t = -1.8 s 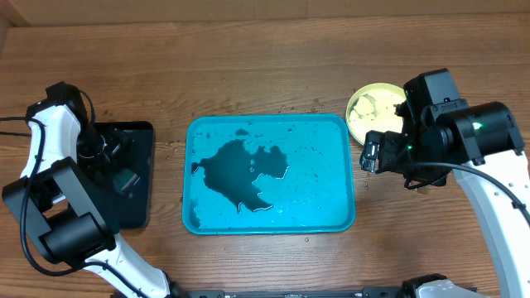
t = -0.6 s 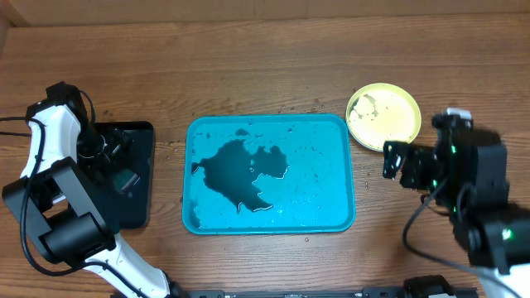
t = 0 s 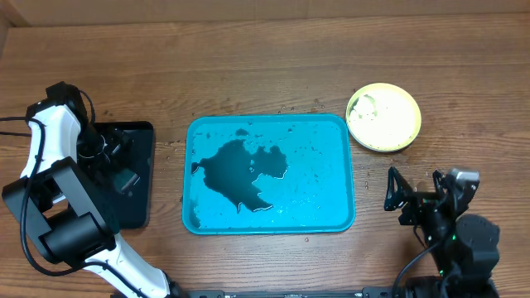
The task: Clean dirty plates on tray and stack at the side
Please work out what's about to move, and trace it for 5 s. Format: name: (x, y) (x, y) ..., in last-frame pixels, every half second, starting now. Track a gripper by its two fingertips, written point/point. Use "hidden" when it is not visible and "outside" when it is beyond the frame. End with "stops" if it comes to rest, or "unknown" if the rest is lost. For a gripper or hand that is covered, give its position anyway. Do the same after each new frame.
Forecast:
robot's left gripper: (102, 183)/(127, 152) (102, 183)/(127, 152) (102, 183)/(127, 152) (102, 183)/(127, 152) (102, 183)/(127, 152) (102, 183)/(127, 152) (102, 183)/(127, 152) (102, 183)/(127, 152) (97, 164)/(120, 132) (85, 98)/(121, 78) (136, 96)/(182, 100)
robot's right gripper: (392, 170)/(434, 172) (393, 171)/(436, 171) (390, 167)/(431, 166) (394, 163)/(436, 160) (395, 162)/(439, 161) (390, 167)/(432, 167) stops

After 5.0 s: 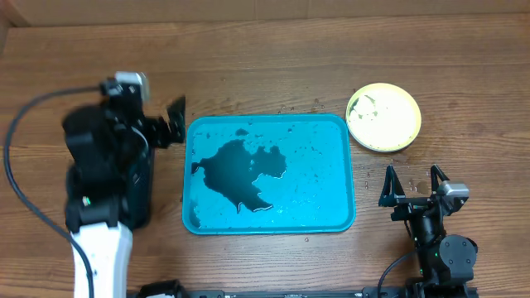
robot's left gripper: (136, 96)/(182, 100) (145, 135)/(190, 140) (131, 162)/(174, 155) (131, 174)/(172, 164) (130, 183)/(172, 172) (138, 178)/(183, 173) (139, 177)/(184, 173) (136, 179)/(181, 172) stops

